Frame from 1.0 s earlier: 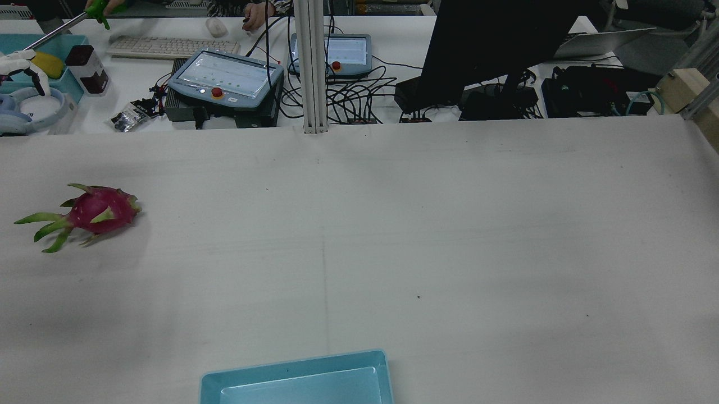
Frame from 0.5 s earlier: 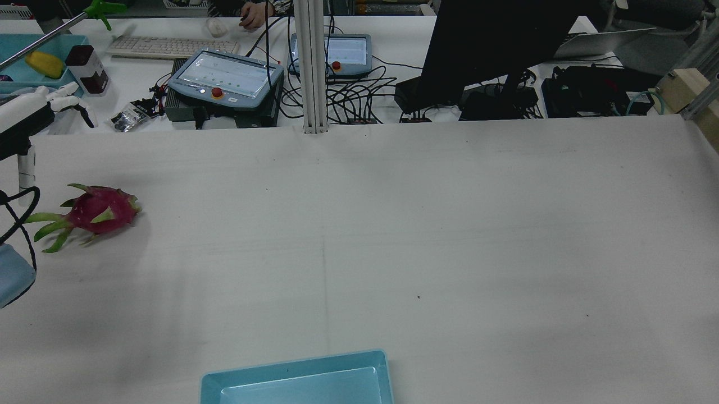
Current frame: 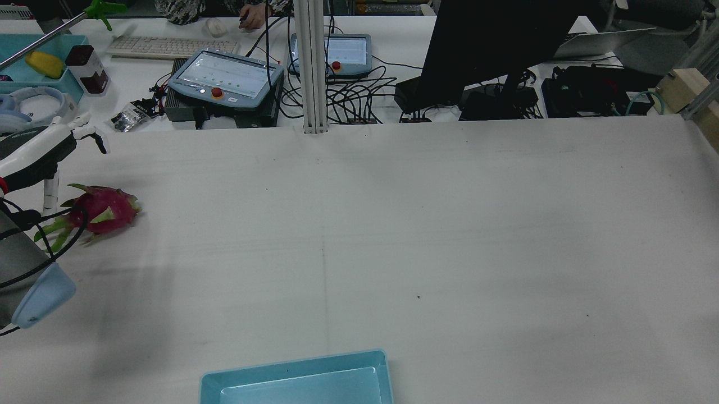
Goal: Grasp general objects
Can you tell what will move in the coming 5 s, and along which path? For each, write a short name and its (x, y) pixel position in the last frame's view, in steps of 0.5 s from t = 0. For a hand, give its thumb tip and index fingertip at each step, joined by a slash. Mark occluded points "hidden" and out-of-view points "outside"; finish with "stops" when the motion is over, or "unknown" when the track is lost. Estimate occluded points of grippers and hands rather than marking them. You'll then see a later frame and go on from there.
pink dragon fruit: (94, 213) (94, 213) (94, 213) (94, 213) (95, 213) (101, 214) (101, 216) (117, 211) (132, 206) (152, 216) (202, 268)
five-fingered robot hand: (49, 217)/(104, 153) (64, 234)/(117, 168) (69, 243)/(122, 179) (74, 252)/(126, 190) (76, 254)/(125, 192) (82, 259)/(127, 197) (81, 257)/(125, 203) (87, 248)/(139, 199) (92, 239)/(153, 195) (103, 247)/(172, 206) (133, 300)/(221, 258)

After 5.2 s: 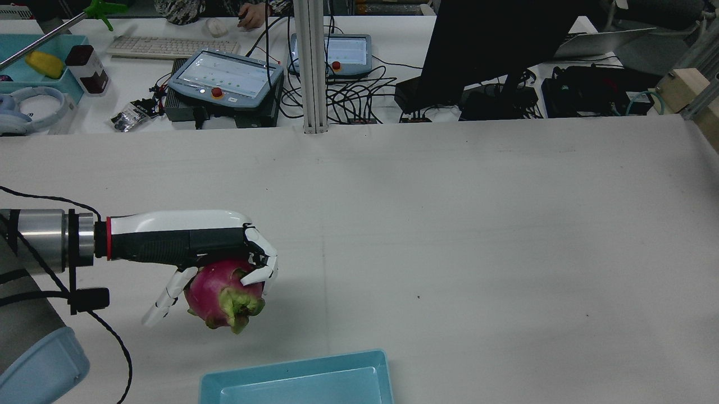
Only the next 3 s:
pink dragon fruit: (225, 292) (248, 312) (359, 402) hidden (340, 403) stops
five-fingered robot hand: (147, 324)/(243, 282) (171, 343)/(268, 303) (301, 403)/(404, 403) (299, 403)/(429, 402) (234, 393)/(384, 358) (132, 282)/(241, 230) (70, 175)/(120, 111)

